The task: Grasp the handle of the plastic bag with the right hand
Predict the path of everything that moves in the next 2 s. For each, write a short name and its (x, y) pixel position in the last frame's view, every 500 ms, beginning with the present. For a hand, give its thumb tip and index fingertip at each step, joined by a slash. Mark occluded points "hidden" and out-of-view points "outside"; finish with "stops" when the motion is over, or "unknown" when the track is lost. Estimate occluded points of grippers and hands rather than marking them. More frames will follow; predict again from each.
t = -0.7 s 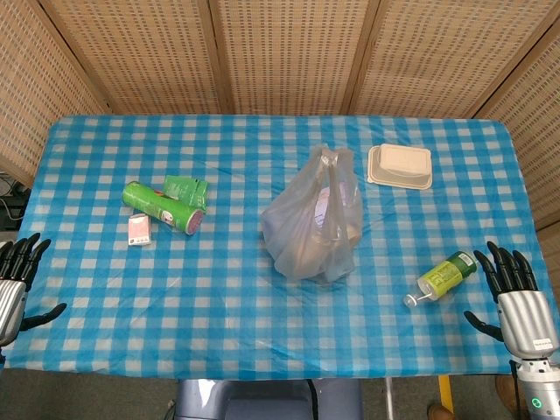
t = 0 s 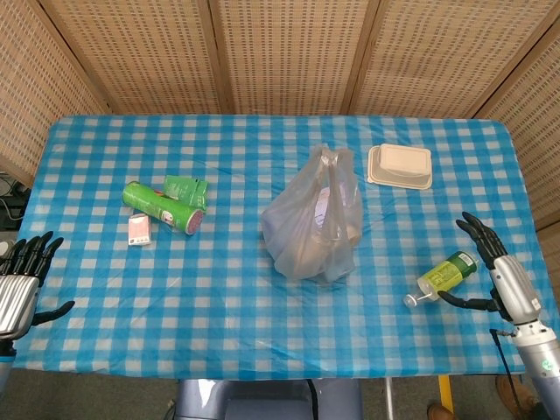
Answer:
left robot hand: (74, 303)/(62, 239) (68, 296)/(53, 232) (61, 289)/(42, 226) (59, 285)/(37, 222) (55, 284)/(32, 220)
right robot hand: (438, 293)/(457, 221) (390, 245)/(395, 171) (337, 234)/(338, 169) (303, 227)/(285, 178) (276, 205)/(287, 197)

